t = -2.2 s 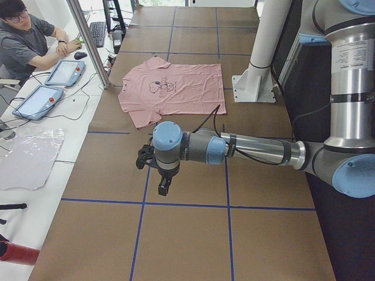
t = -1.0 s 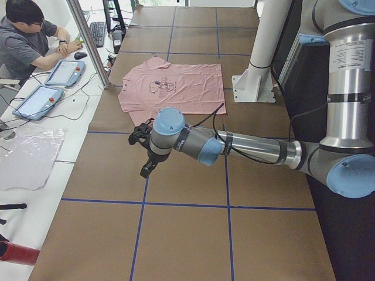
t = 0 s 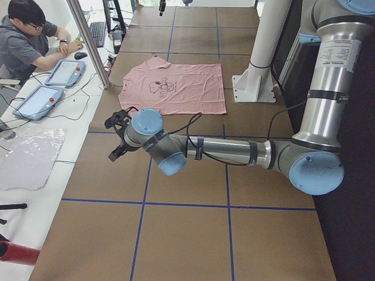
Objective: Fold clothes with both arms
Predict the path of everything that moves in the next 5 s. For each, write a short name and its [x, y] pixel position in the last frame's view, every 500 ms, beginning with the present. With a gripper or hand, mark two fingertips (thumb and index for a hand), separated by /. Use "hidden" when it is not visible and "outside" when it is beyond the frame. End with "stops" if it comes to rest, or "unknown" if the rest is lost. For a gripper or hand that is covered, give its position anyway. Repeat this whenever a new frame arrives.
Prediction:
robot's left gripper: [115, 157]/[131, 144] [116, 155]/[133, 143] [117, 155]/[133, 142] [117, 155]/[133, 142] [117, 155]/[133, 142] [117, 155]/[133, 142] [117, 155]/[134, 142] [117, 155]/[134, 142] [118, 156]/[134, 143] [121, 152]/[137, 140] [126, 136]/[137, 124]
robot's right gripper: [160, 18]/[159, 14] [152, 41]/[154, 36] [153, 55]/[154, 51] [155, 59]/[156, 55] [155, 59]/[156, 56] [155, 59]/[156, 57] [153, 58]/[153, 58] [151, 62]/[151, 62] [150, 68]/[151, 67] [147, 67]/[150, 59] [149, 43]/[149, 36]

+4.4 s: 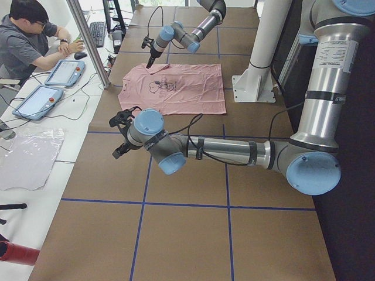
robot's left gripper: [119, 154]/[136, 142] [124, 141]/[137, 129] [132, 127]/[139, 114] [139, 127]/[142, 119] [139, 129]/[141, 122] [138, 130]/[140, 123] [137, 130]/[139, 125] [138, 126]/[138, 126] [140, 114]/[140, 114] [145, 99]/[145, 99] [142, 99]/[142, 98]
robot's right gripper: [148, 69]/[150, 63] [148, 50]/[149, 42] [152, 31]/[150, 26] [154, 29]/[151, 23] stops

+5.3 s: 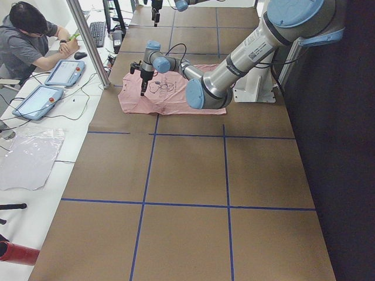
robot's left gripper: [142, 96]/[142, 96] [147, 91]/[149, 86] [165, 90]/[169, 80] [192, 95]/[194, 83] [216, 108]/[215, 98] [222, 114]/[221, 106] [223, 113]/[222, 108] [223, 114]/[222, 109] [223, 116]/[222, 111] [225, 113]/[225, 112] [225, 112]/[225, 111]
robot's right gripper: [155, 29]/[153, 23] [156, 31]/[155, 25] [173, 41]/[173, 36] [200, 51]/[199, 46] [212, 57]/[212, 51] [212, 57]/[212, 51] [212, 57]/[212, 51] [212, 57]/[212, 51] [212, 57]/[212, 51] [212, 57]/[212, 52] [215, 59]/[215, 54]

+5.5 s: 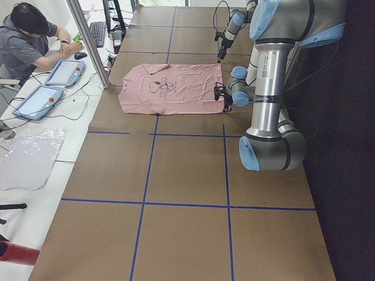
pink T-shirt: [172, 89] [172, 89] [172, 89] [172, 89] [172, 89] [172, 89] [172, 89] [175, 88] [182, 86] [186, 86] [182, 89]
robot's left gripper: [224, 111]/[224, 111] [222, 111]/[222, 111] [221, 111]/[221, 111] [220, 111]/[220, 110] [220, 111]/[220, 111] [220, 111]/[220, 111] [220, 111]/[220, 111] [220, 108]/[220, 108] [228, 86]/[228, 86] [229, 69]/[229, 69] [206, 75]/[206, 74]
robot's right gripper: [218, 63]/[218, 58] [218, 65]/[218, 60] [218, 66]/[219, 62] [218, 67]/[219, 63] [219, 67]/[219, 63] [219, 67]/[219, 64] [219, 66]/[219, 66] [218, 64]/[218, 64] [222, 47]/[222, 47] [225, 31]/[225, 30] [210, 34]/[210, 34]

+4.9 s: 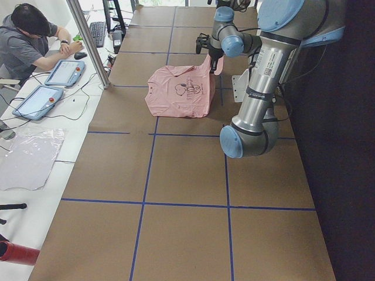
pink T-shirt: [182, 89] [179, 90] [176, 90] [173, 91] [172, 92] [172, 92] [172, 92] [172, 92] [171, 93] [168, 96] [165, 100]
hand on the left: [69, 49]/[73, 50] [69, 49]/[73, 50] [69, 49]/[73, 50] [69, 49]/[73, 50] [68, 49]/[72, 50] [65, 47]/[70, 46] [50, 38]/[54, 36] [35, 30]/[37, 25] [25, 24]/[26, 17] stops
hand on the right: [78, 42]/[82, 43] [78, 42]/[82, 43] [78, 42]/[82, 43] [78, 42]/[82, 43] [78, 41]/[82, 42] [75, 39]/[78, 40] [67, 44]/[71, 47] [59, 49]/[64, 53] [55, 53]/[60, 57] stops
robot's left gripper: [211, 73]/[212, 73] [181, 82]/[181, 82] [164, 90]/[164, 90] [147, 103]/[147, 102] [140, 111]/[143, 107] [151, 111]/[157, 100] [180, 117]/[183, 106] [192, 118]/[193, 111] [193, 115]/[194, 113] [192, 117]/[192, 117] [158, 128]/[158, 128]
robot's right gripper: [215, 33]/[215, 32] [191, 44]/[191, 44] [175, 53]/[175, 52] [157, 60]/[157, 59] [150, 61]/[151, 57] [150, 61]/[152, 54] stops

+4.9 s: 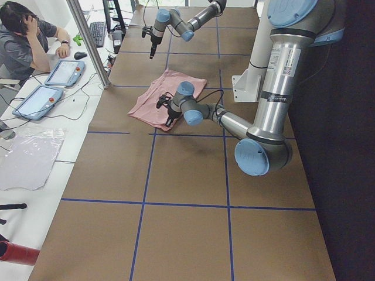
pink T-shirt: [166, 99] [156, 107] [146, 114] [146, 114] [146, 114] [146, 114] [146, 114] [146, 114] [151, 111] [158, 107] [166, 102]
robot's left gripper: [167, 126]/[167, 126] [120, 128]/[120, 128] [105, 128]/[108, 126] [103, 130]/[113, 120] [105, 128]/[115, 118] [108, 128]/[118, 118] [109, 129]/[119, 119] [109, 129]/[119, 119] [109, 129]/[119, 119] [110, 129]/[119, 119] [112, 127]/[121, 117]
robot's right gripper: [151, 60]/[153, 53] [151, 60]/[153, 53] [151, 61]/[153, 54] [153, 73]/[157, 67] [160, 88]/[165, 82] [167, 94]/[171, 89] [171, 97]/[173, 92] [172, 98]/[175, 93] [174, 97]/[175, 95] [175, 94]/[175, 94] [184, 85]/[185, 85]

